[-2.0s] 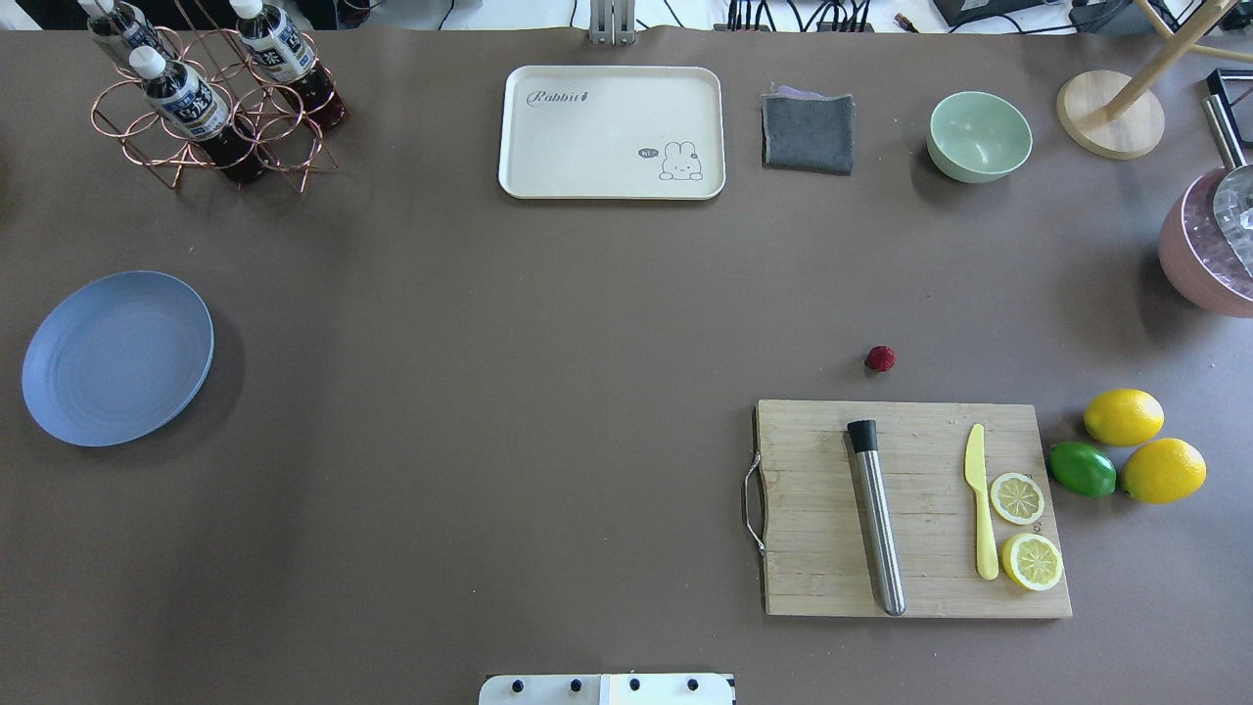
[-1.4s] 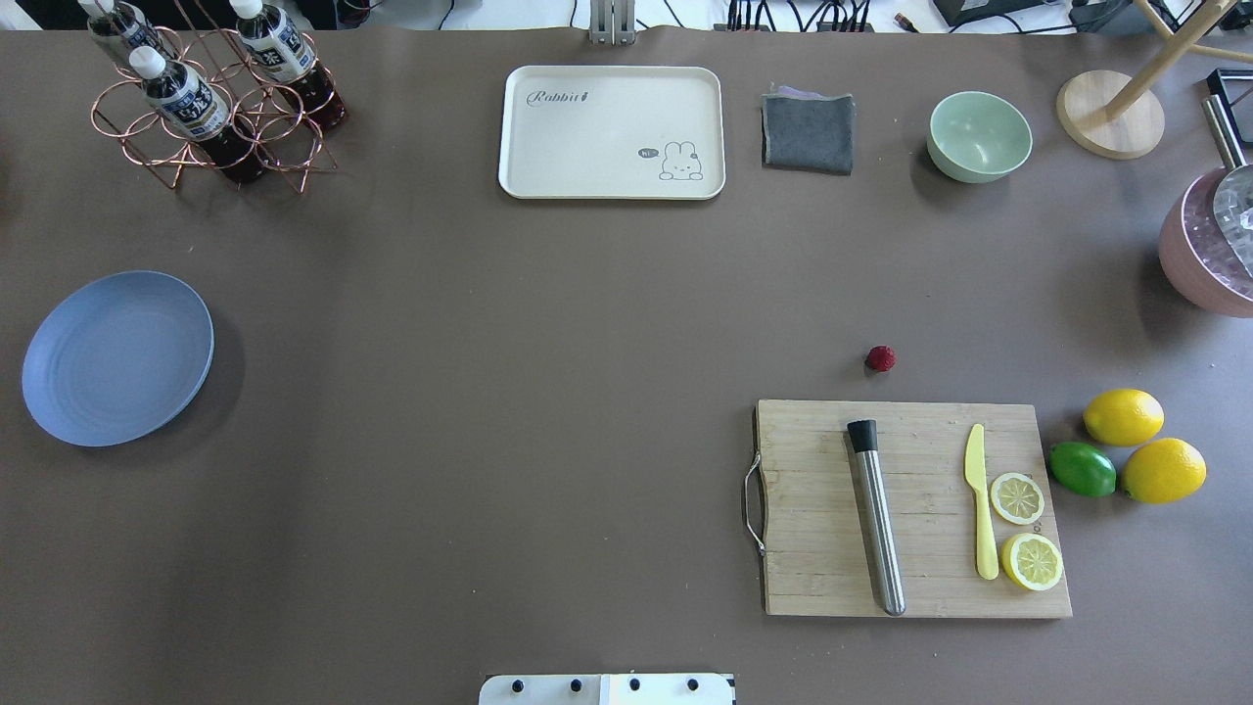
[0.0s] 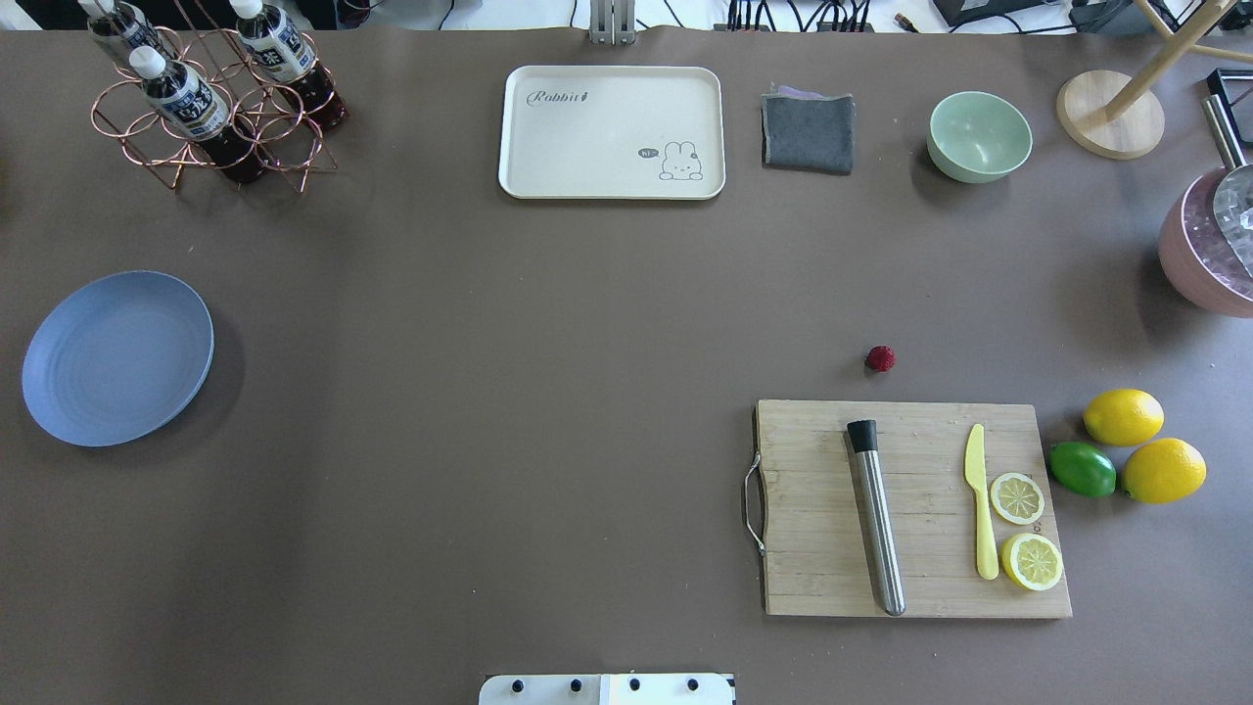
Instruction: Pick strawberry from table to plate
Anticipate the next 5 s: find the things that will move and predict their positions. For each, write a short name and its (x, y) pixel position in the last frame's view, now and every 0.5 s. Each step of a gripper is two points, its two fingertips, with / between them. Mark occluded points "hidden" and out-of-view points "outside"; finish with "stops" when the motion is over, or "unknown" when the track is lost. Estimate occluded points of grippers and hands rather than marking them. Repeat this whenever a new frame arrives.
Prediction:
blue plate: (118, 358) (118, 358) (118, 358) (118, 358) (118, 358) (118, 357) (123, 349) (195, 321) (359, 326) (555, 373) (634, 418)
robot's left gripper: outside outside outside outside outside/(54, 332) (13, 341)/(70, 340) (56, 339)/(65, 339) (115, 320)/(118, 319) (275, 332)/(278, 330) (480, 397)/(484, 396) (551, 445)/(555, 443)
robot's right gripper: outside outside outside outside outside outside outside outside outside (1105, 245)/(1179, 241) (910, 308)/(980, 310)

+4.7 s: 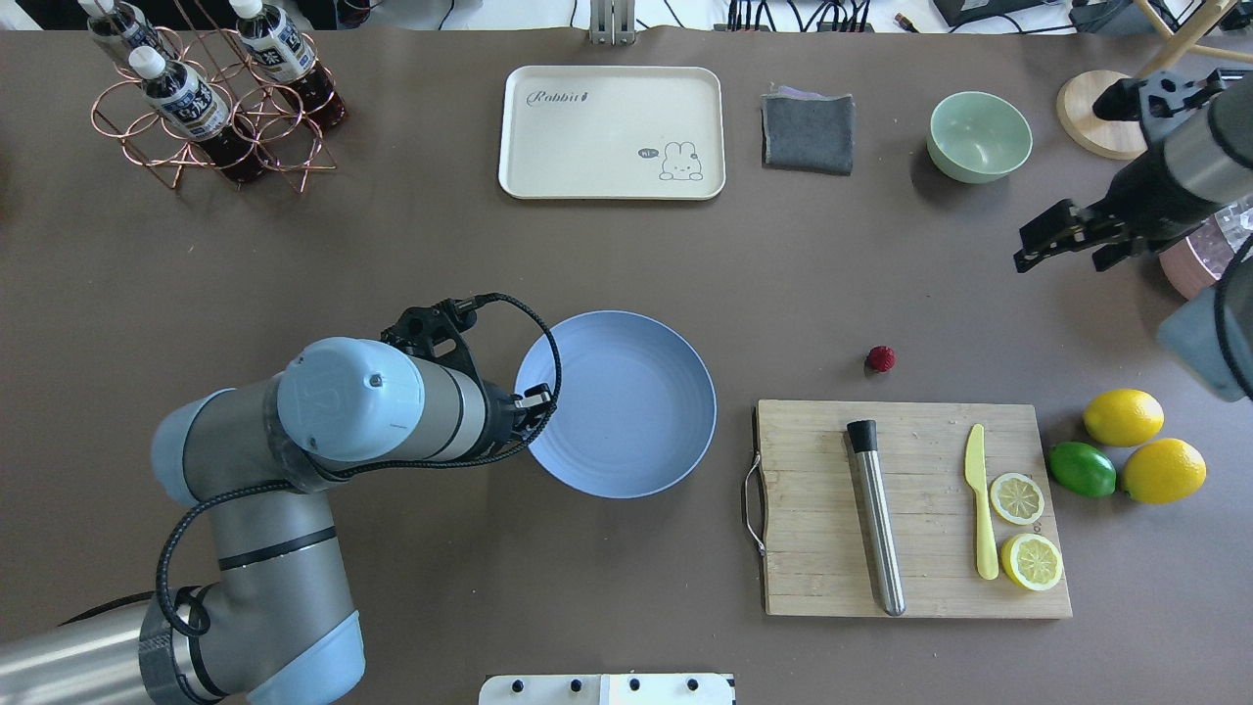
blue plate: (617, 403) (642, 424) (640, 421) (624, 413) stops
red strawberry: (881, 358) (881, 358) (881, 358) (879, 358) (863, 356) (775, 380) (687, 404) (636, 420) stops
robot's left gripper: (524, 426)/(528, 424) (557, 449)/(561, 447) (548, 436)/(552, 435) (521, 436)/(557, 421) (501, 440)/(569, 409) (447, 390)/(516, 364) (292, 312)/(366, 303) (254, 299)/(329, 292) (251, 299)/(326, 292) (242, 296)/(317, 288) (115, 264)/(193, 265)
robot's right gripper: (1016, 268)/(1089, 267) (866, 326)/(934, 328) (846, 347)/(912, 348) (847, 355)/(896, 356) (844, 351)/(866, 351) (764, 320)/(788, 323) (642, 382)/(668, 386) (618, 418)/(643, 421) (618, 421)/(649, 425) (636, 369)/(702, 380) (876, 256)/(948, 262)

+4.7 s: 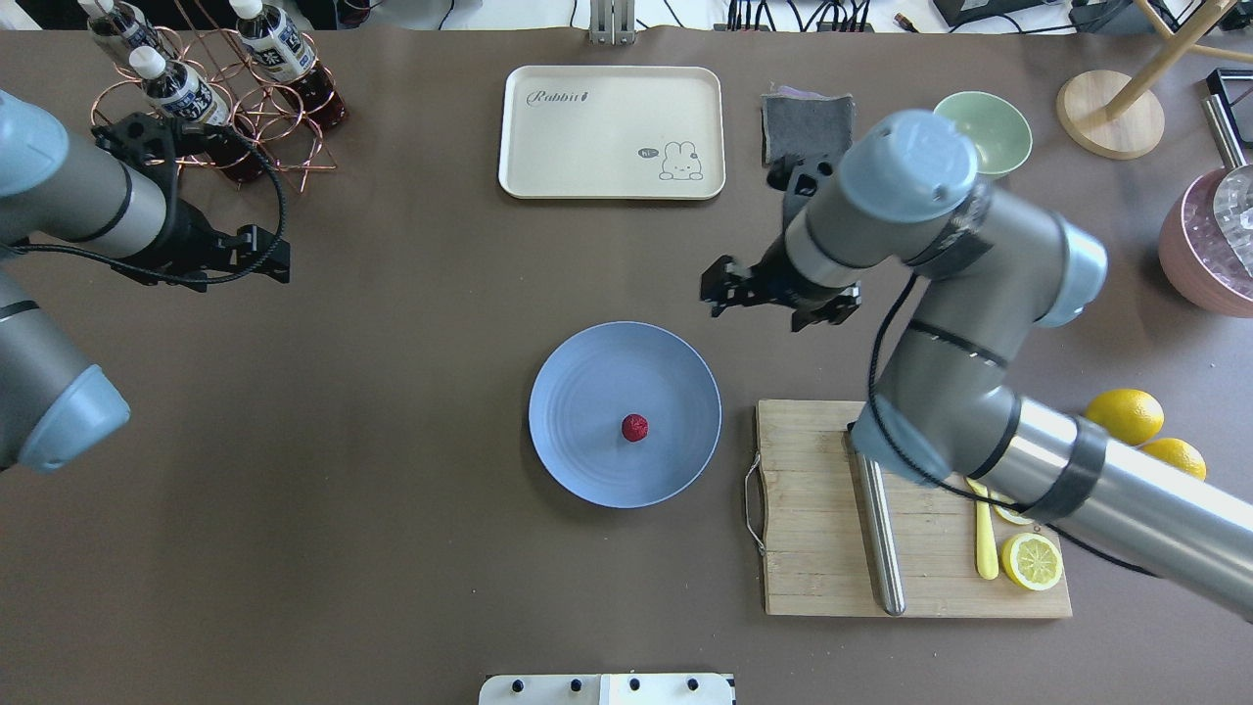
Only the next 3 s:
robot's left gripper: (208, 283)/(284, 276) (27, 253)/(106, 262) outside outside stops
robot's right gripper: (716, 311)/(789, 324) (1005, 239)/(1077, 236) outside outside outside stops

